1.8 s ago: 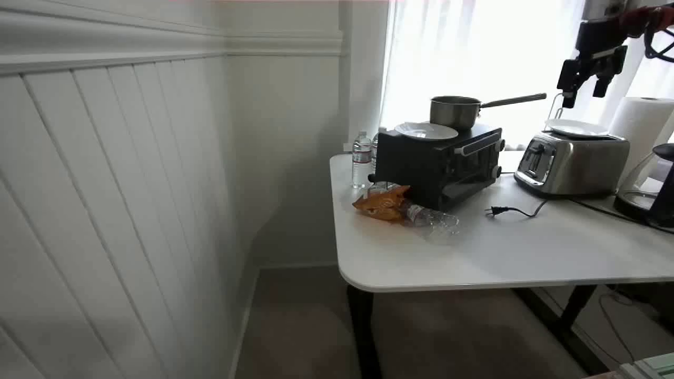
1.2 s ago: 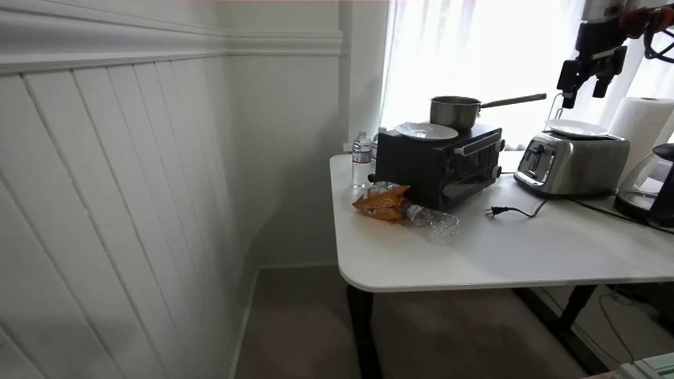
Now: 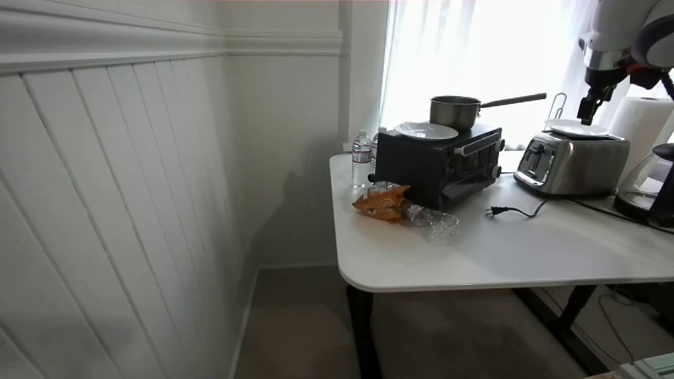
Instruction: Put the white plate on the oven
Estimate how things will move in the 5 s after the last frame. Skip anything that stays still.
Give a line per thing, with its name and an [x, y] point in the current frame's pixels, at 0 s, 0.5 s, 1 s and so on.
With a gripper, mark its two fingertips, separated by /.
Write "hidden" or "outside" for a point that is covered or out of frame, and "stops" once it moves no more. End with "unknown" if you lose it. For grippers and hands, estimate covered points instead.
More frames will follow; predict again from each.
white plate: [577, 127] [577, 127] [577, 127] [577, 127] [577, 127] [577, 127] [577, 127] [577, 127] [577, 127] [577, 125] [578, 86]
gripper: [604, 101]/[586, 123] [602, 107]/[584, 130] [602, 105]/[582, 129] [602, 102]/[580, 127] [596, 108]/[574, 135] [589, 110]/[570, 134] [579, 116]/[566, 134] [575, 116]/[563, 133] [569, 127]/[567, 130] [570, 127]/[569, 128] [571, 91]/[570, 92]

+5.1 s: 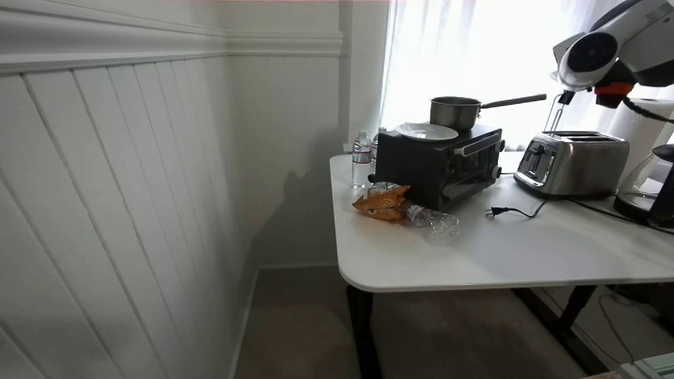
white plate: [578, 78] [560, 35] [522, 41] [489, 54] [466, 76] [444, 97] [432, 117] [431, 118] [434, 118] [428, 124] [426, 126]
gripper: [572, 84]/[571, 85] [566, 41]/[565, 43] [527, 44]/[526, 46] [520, 52]/[519, 54] [514, 59]/[514, 61] [470, 96]/[471, 98] [456, 120]/[457, 122] [455, 122]/[456, 123] [456, 121]/[456, 122] [448, 127]/[448, 128] [443, 129]/[443, 131]

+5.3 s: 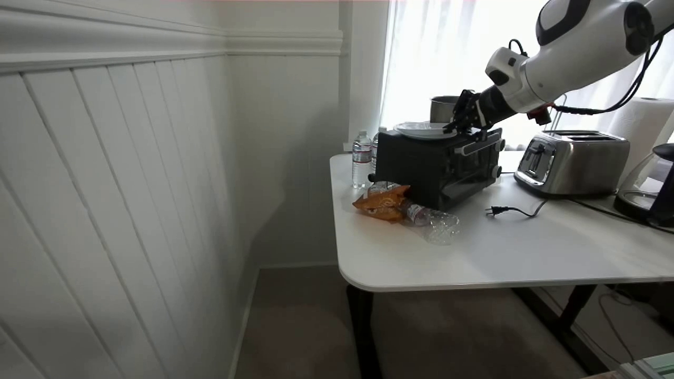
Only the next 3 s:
gripper: [445, 131]/[446, 132] [445, 125]/[447, 134] [443, 118]/[446, 133] [441, 114]/[445, 131] [444, 111]/[453, 137] [493, 93]/[510, 121] [551, 36]/[565, 59]

